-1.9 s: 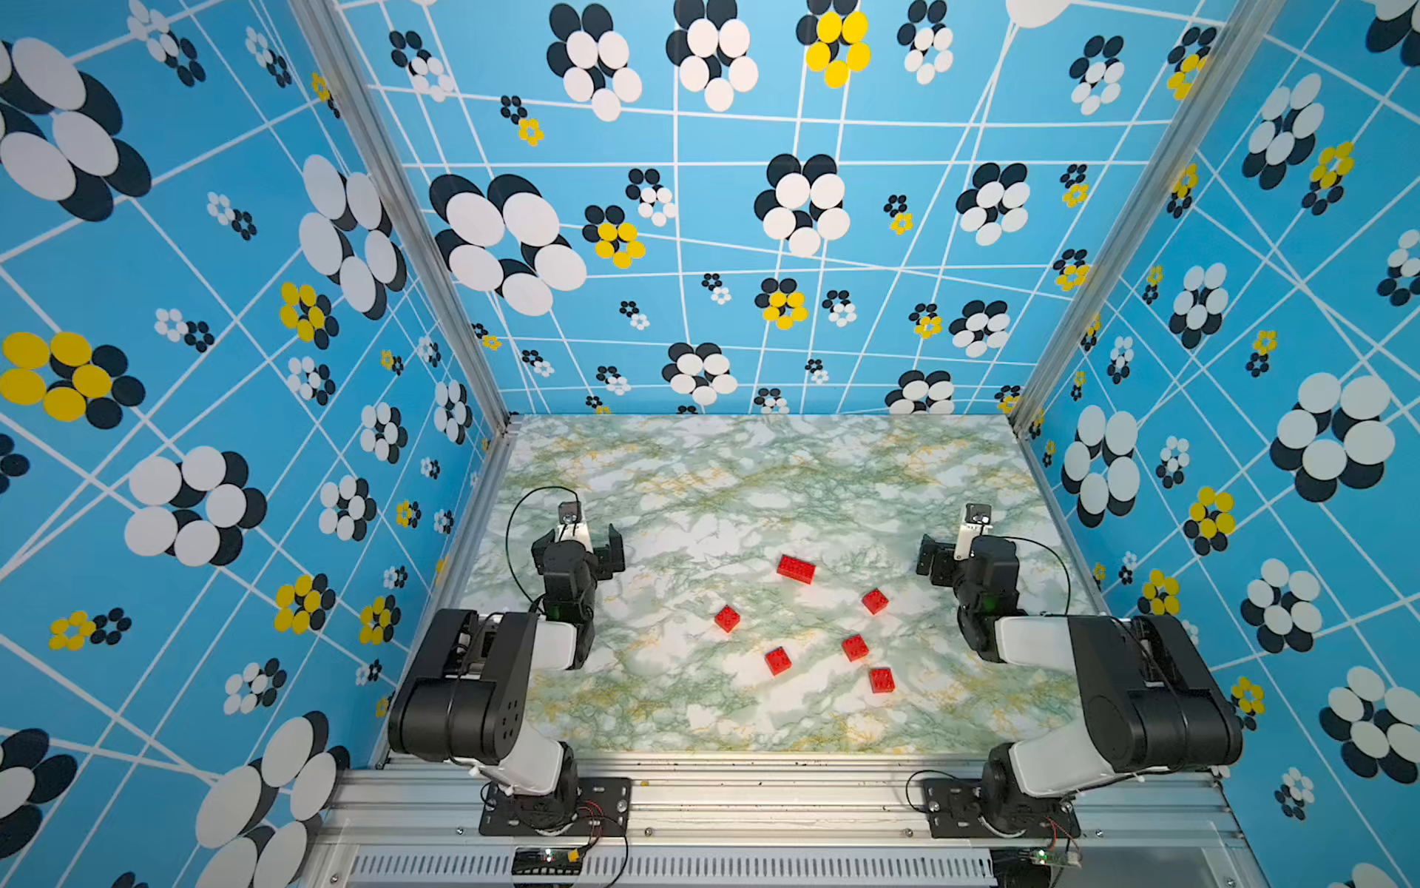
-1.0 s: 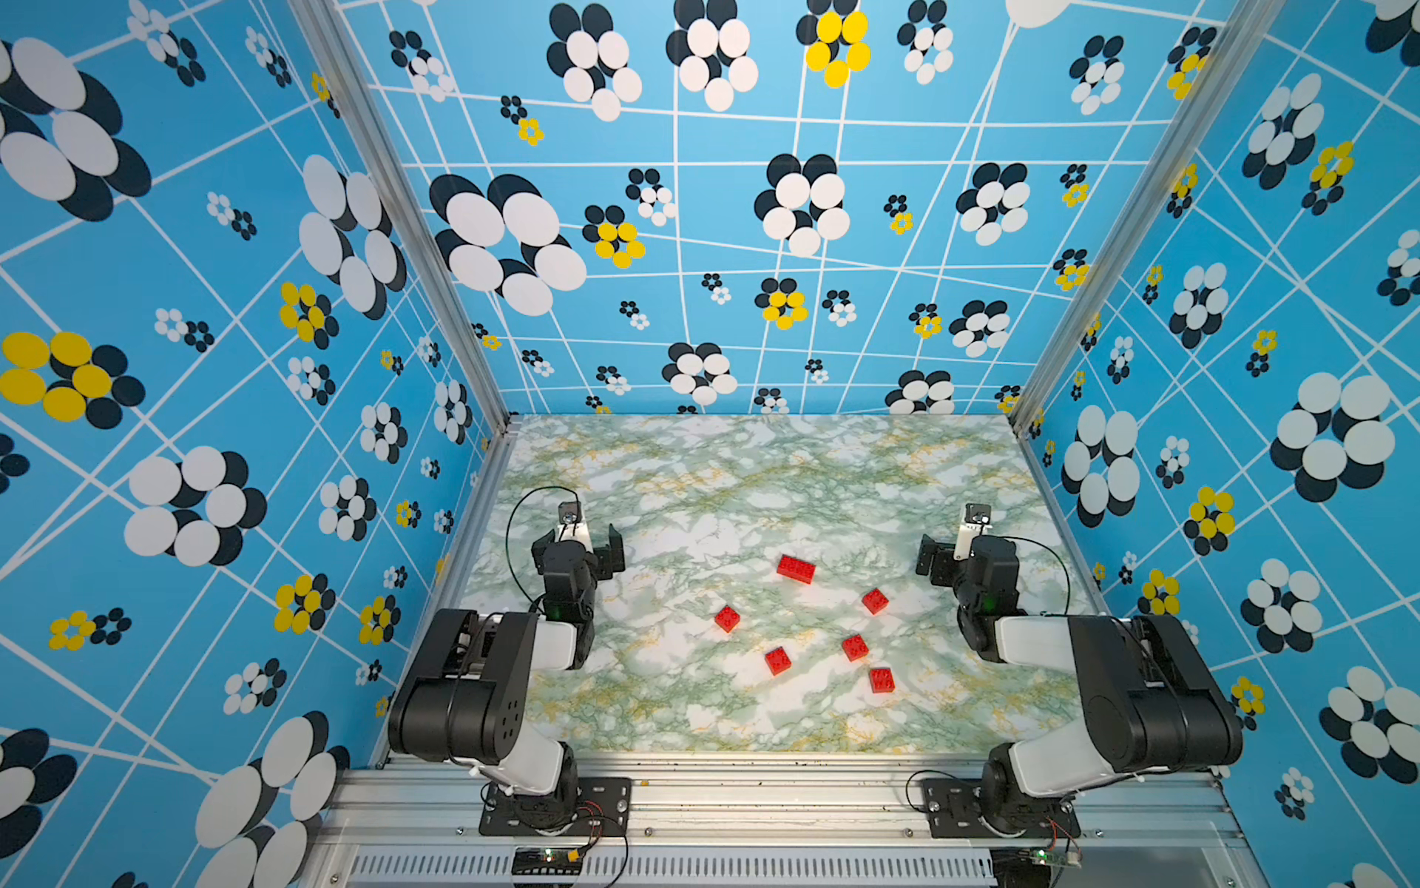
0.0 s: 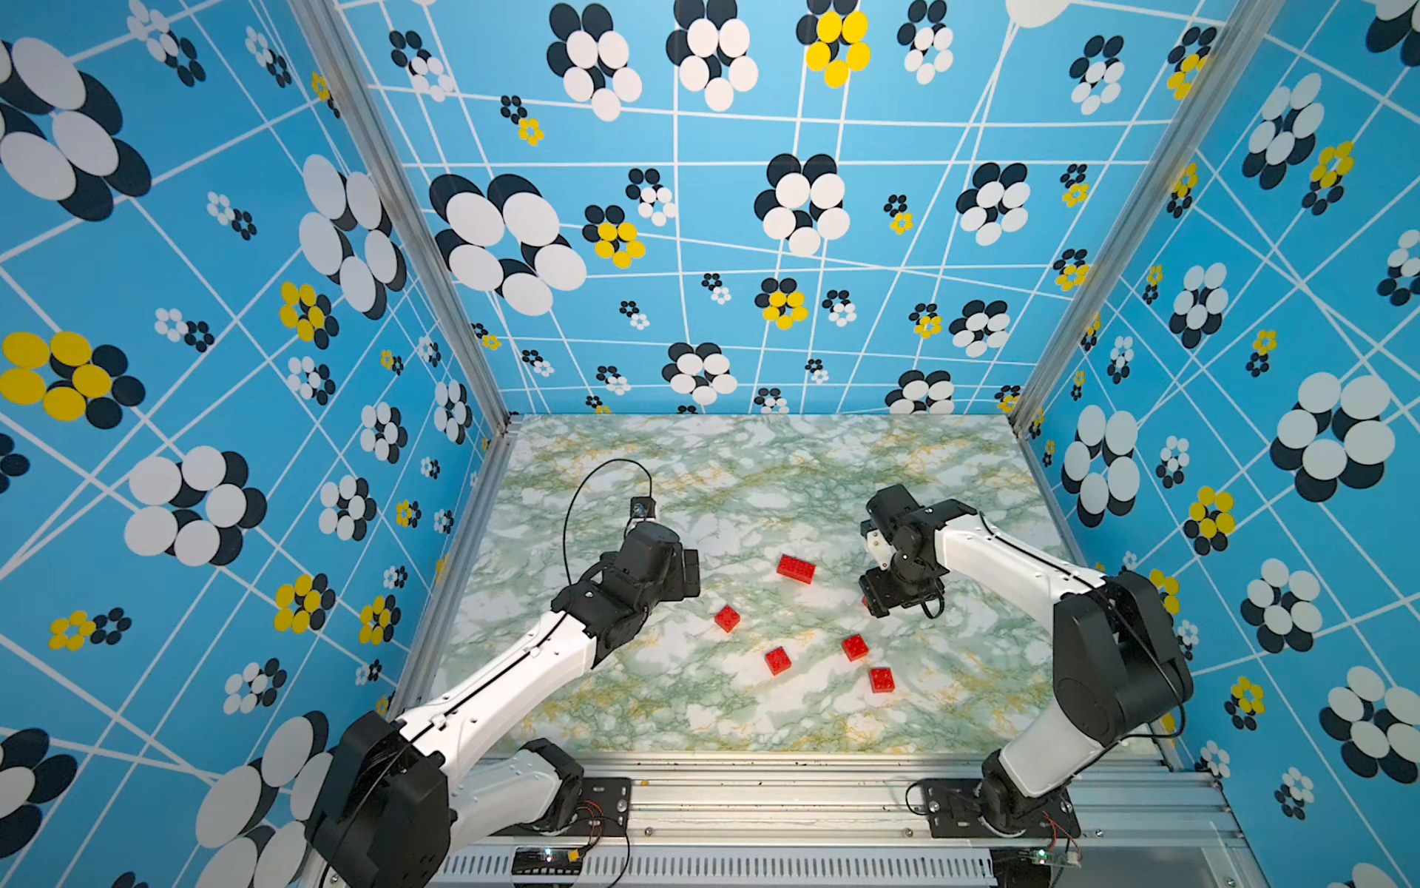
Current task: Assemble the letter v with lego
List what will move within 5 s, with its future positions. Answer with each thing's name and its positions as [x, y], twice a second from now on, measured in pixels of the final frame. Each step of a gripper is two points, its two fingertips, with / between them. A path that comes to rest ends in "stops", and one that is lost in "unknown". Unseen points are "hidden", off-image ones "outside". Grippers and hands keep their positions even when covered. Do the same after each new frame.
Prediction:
long red lego brick: [796, 568] [796, 568] [796, 568] [796, 568] [796, 568] [796, 568] [796, 568] [796, 568] [795, 568] [797, 566] [825, 549]
small red lego brick: [874, 599] [876, 602] [865, 582] [854, 562] [845, 547] [845, 548] hidden [845, 548] stops
robot's right gripper: [873, 611]/[908, 599] [871, 605]/[895, 595] [871, 598]/[887, 593] [855, 549]/[872, 548] [837, 545]/[855, 545] [825, 545]/[865, 548] [780, 547]/[829, 564] [773, 549]/[817, 566] [779, 557]/[815, 569] [781, 560]/[813, 570] [822, 537]/[856, 542]

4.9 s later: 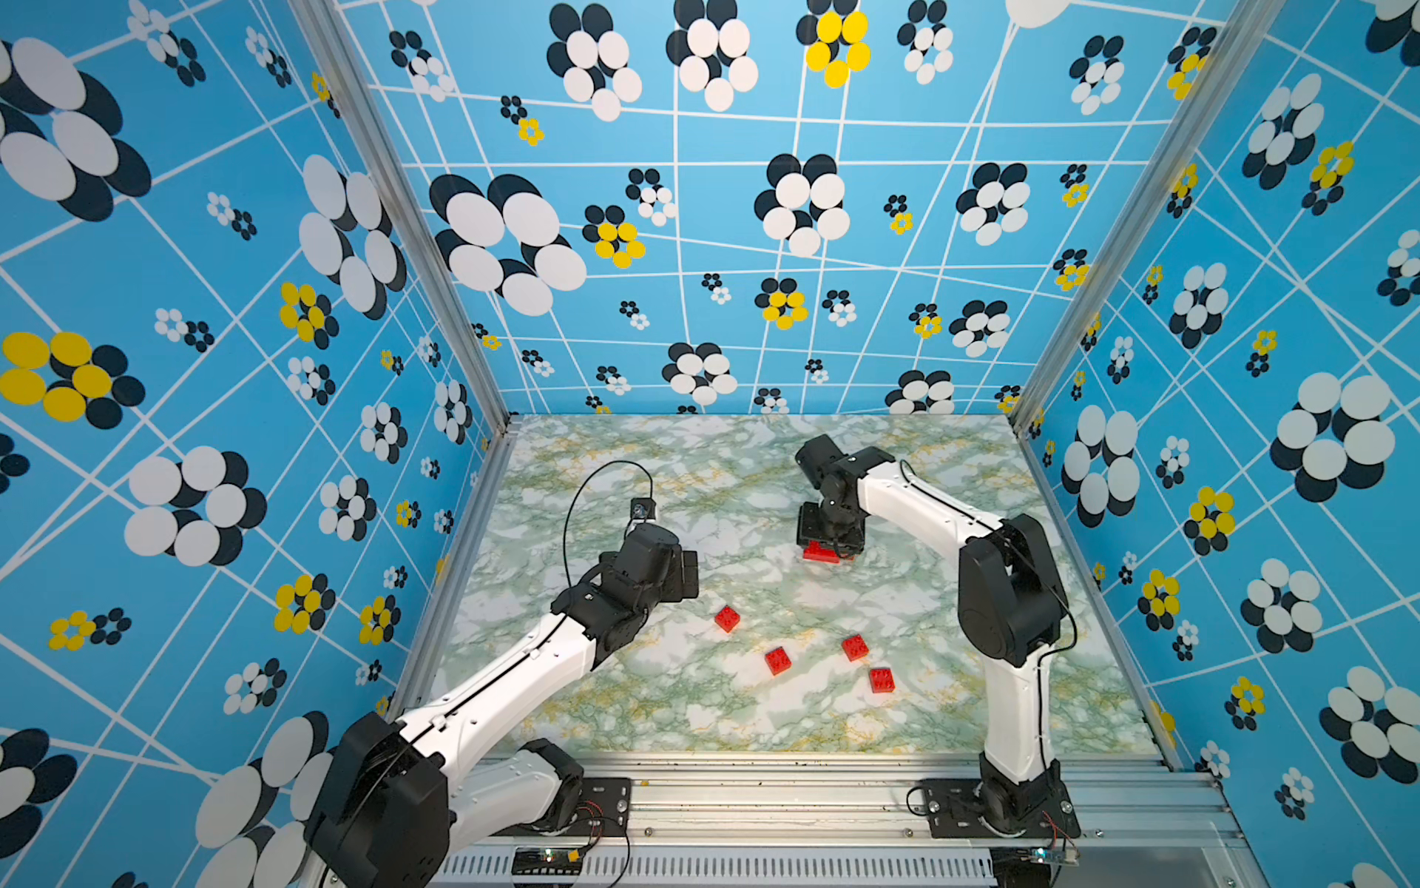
long red lego brick: [821, 551] [843, 543] [848, 543] [848, 544] [849, 545] [849, 548] [824, 557] [802, 560] stops
small red lego brick: [845, 548] [845, 548] [845, 548] [845, 548] [847, 550] [846, 553] [821, 561] [801, 566] stops
robot's left gripper: [631, 559]/[689, 559] [635, 563]/[692, 562] [635, 561]/[692, 559] [635, 560]/[691, 559] [635, 560]/[691, 558] [634, 559]/[691, 557] [634, 558]/[690, 555] [637, 560]/[693, 556] [642, 561]/[696, 557] [674, 562]/[723, 559] [678, 563]/[727, 560]
robot's right gripper: [806, 544]/[839, 550] [831, 534]/[864, 537] [832, 539]/[865, 543] [831, 538]/[864, 542] [832, 539]/[865, 542] [834, 540]/[866, 546] [796, 549]/[828, 550] [786, 556]/[819, 557] [808, 556]/[850, 555] [881, 674]/[918, 672] [871, 679]/[902, 680]

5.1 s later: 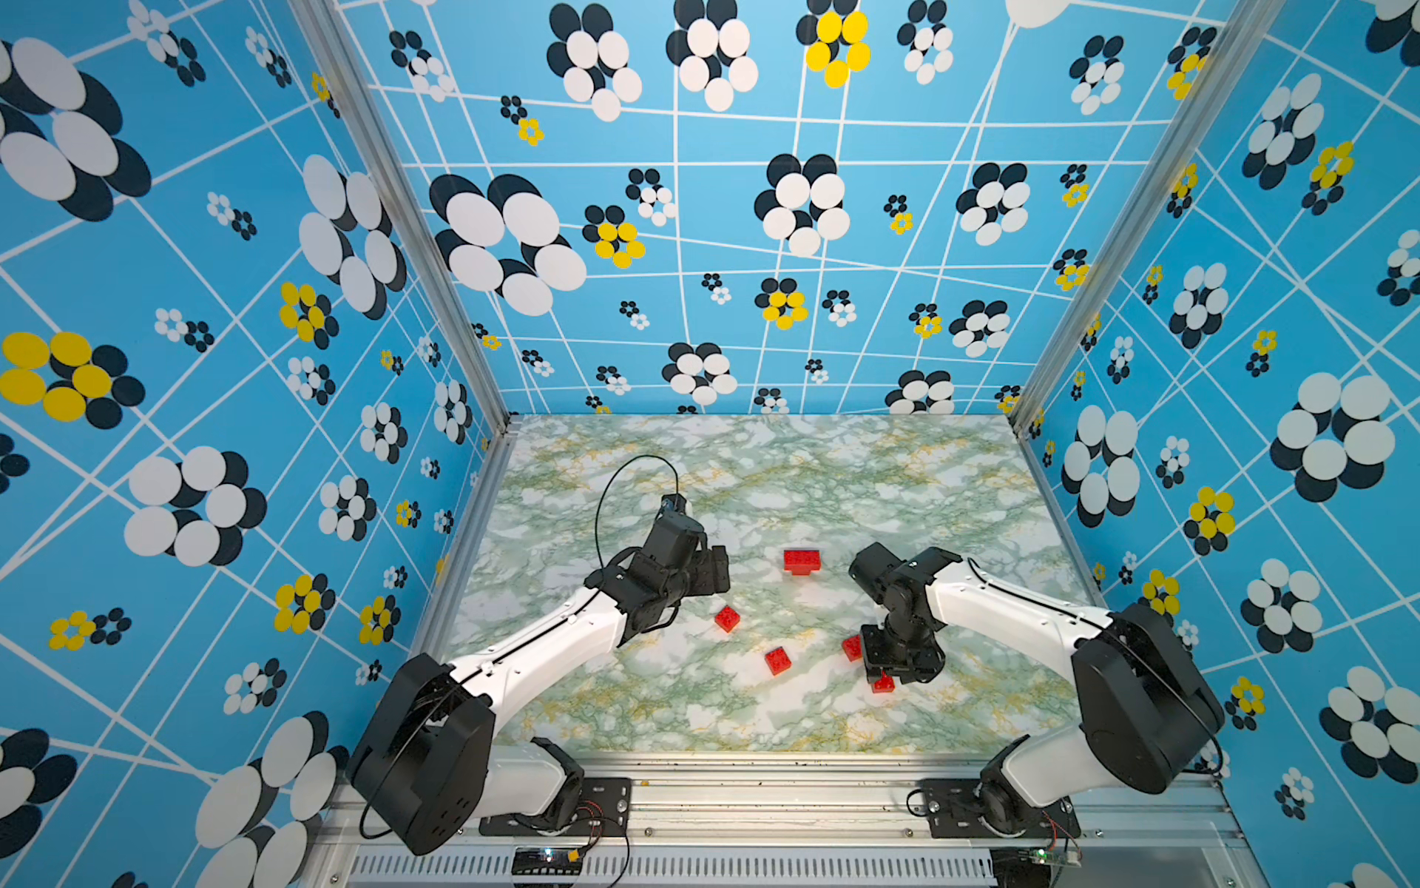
small red lego brick: [881, 679] [885, 682] hidden hidden hidden [870, 639] stops
robot's right gripper: [870, 680]/[901, 681] [877, 683]/[898, 683] [876, 645]/[894, 642] [862, 640]/[878, 633] [860, 640]/[875, 633] [864, 643]/[879, 637] [860, 645]/[876, 639] [860, 646]/[876, 639] [862, 646]/[879, 640] [861, 613]/[877, 609] [866, 619]/[873, 618]

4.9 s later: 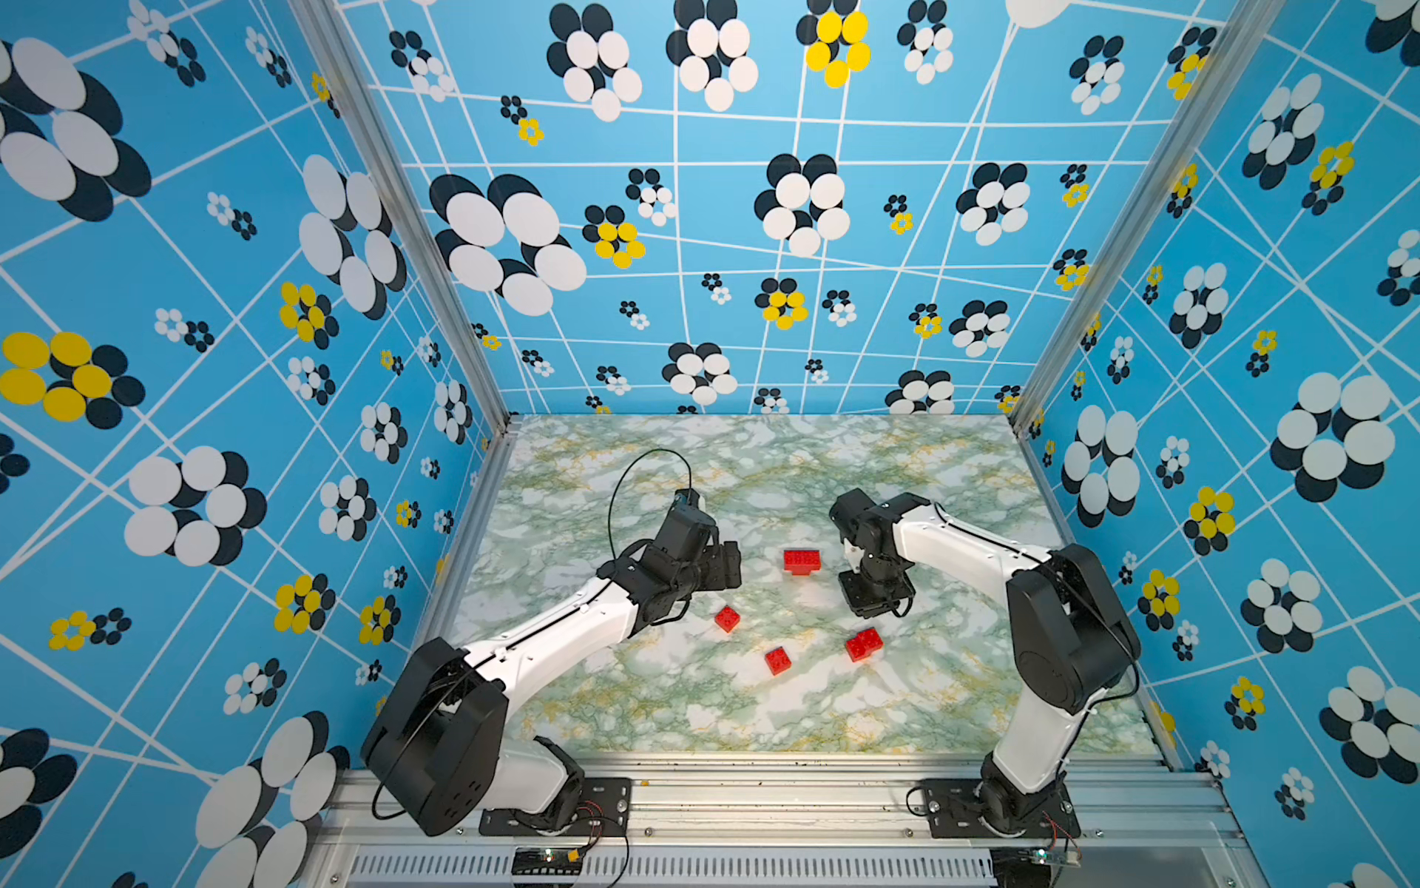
small red lego brick: [870, 639] [872, 670] [872, 670] [872, 670] [872, 670] [872, 670] [872, 670] hidden hidden hidden hidden
robot's left gripper: [691, 559]/[739, 557] [689, 561]/[737, 558] [689, 560]/[737, 558] [690, 561]/[738, 558] [690, 561]/[738, 558] [690, 561]/[738, 558] [690, 561]/[738, 558] [739, 565]/[769, 561] [766, 574]/[788, 566] [773, 563]/[792, 554] [780, 563]/[795, 554]
robot's right gripper: [865, 615]/[872, 614] [878, 656]/[887, 656] [856, 658]/[900, 647] [854, 673]/[883, 663] [849, 670]/[876, 660] [852, 671]/[874, 663] [853, 671]/[871, 664] [853, 599]/[870, 593] [867, 583]/[882, 574] stops

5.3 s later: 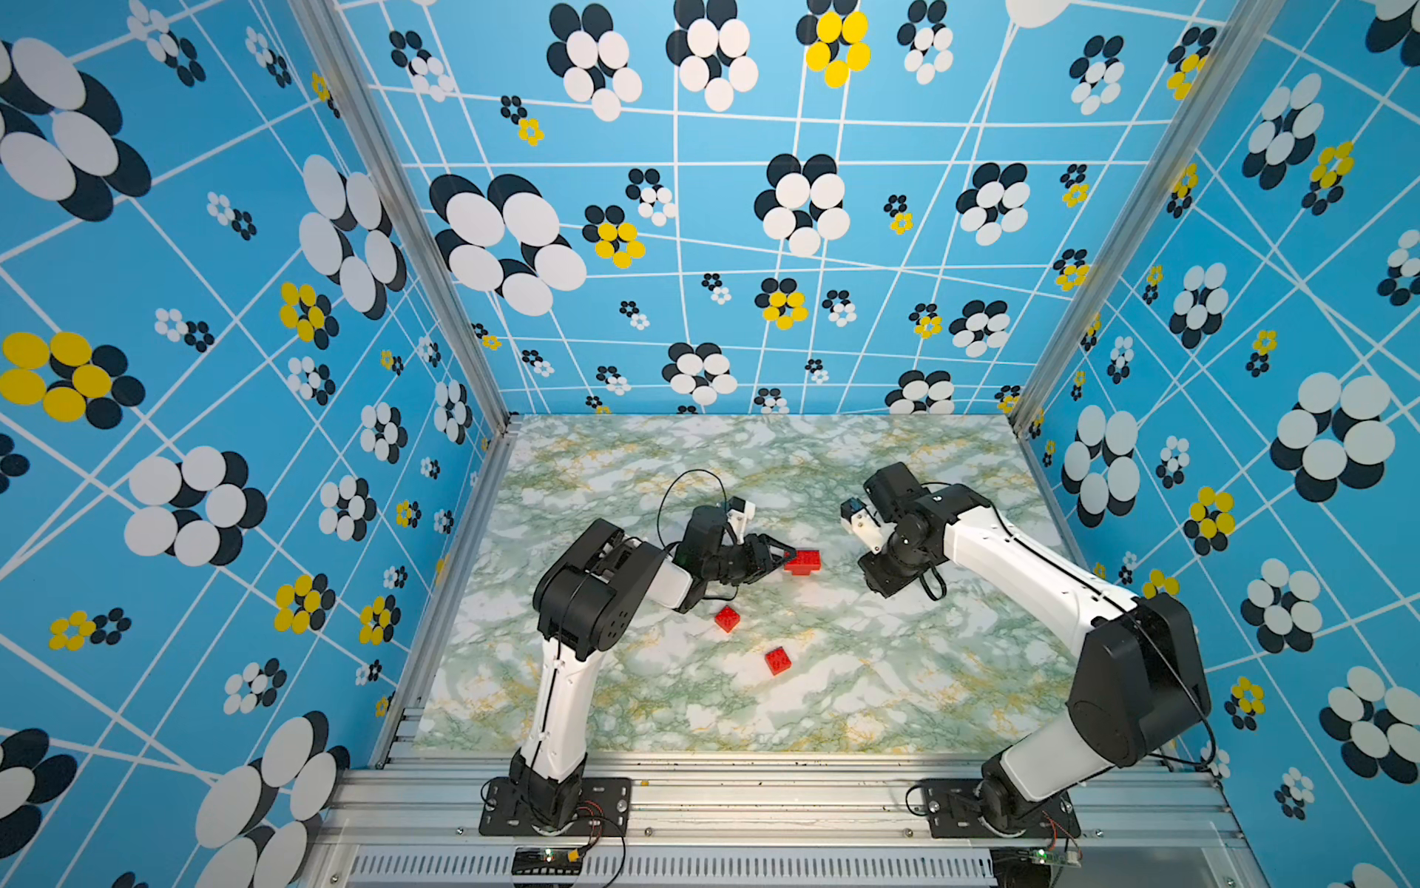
robot's right gripper: [872, 586]/[886, 576] [872, 585]/[887, 576] [871, 583]/[885, 573] [838, 574]/[845, 559] [815, 570]/[816, 554] [806, 564]/[806, 549] [802, 569]/[802, 553] [800, 569]/[800, 554] [801, 569]/[799, 553] [800, 569]/[799, 554] [791, 576]/[794, 540]

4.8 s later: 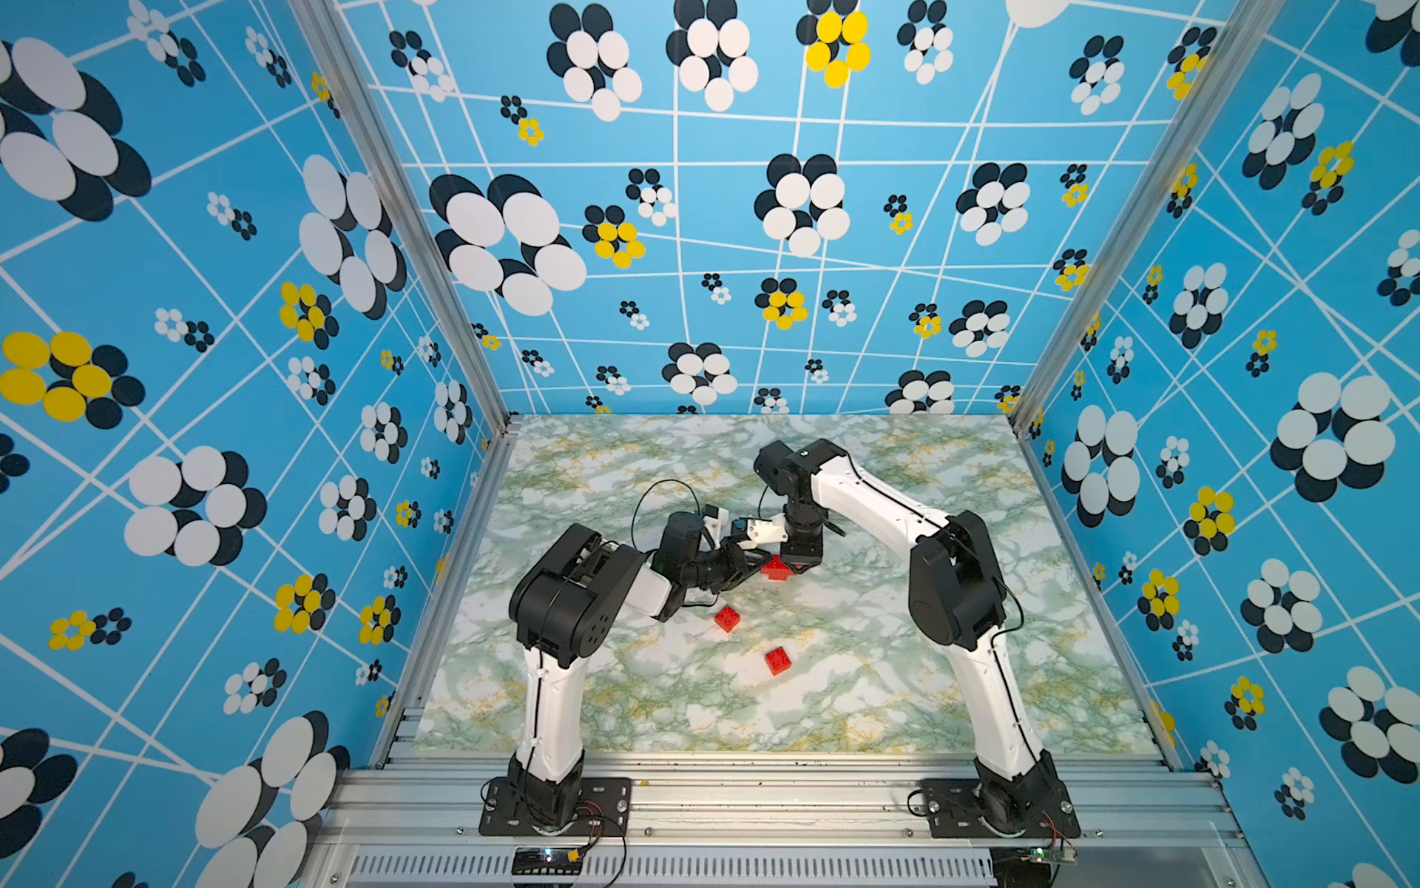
small red lego brick: [774, 573] [776, 571] [771, 559] [762, 549] [757, 551] [757, 551] [759, 552] [761, 560] [761, 563] hidden [763, 564]
small red lego brick: hidden [805, 553] [795, 544] [782, 535] [777, 536] [777, 538] [778, 539] [788, 544] stops
small red lego brick: hidden [794, 559] [785, 549] [773, 539] [768, 540] [768, 542] [770, 544] [779, 548] stops
robot's left gripper: [764, 563]/[771, 557] [764, 563]/[770, 557] [754, 554]/[761, 547] [736, 544]/[742, 538] [736, 545]/[742, 539] [736, 545]/[743, 539] [737, 547]/[743, 540] [746, 554]/[753, 548] stops
robot's right gripper: [798, 571]/[798, 552] [792, 554]/[806, 509] [796, 606]/[832, 584] [735, 635]/[758, 617] [718, 629]/[739, 611] [720, 628]/[738, 612] [727, 626]/[741, 615] [789, 622]/[806, 618] [788, 628]/[818, 622] [767, 643]/[798, 630] [769, 670]/[796, 656]

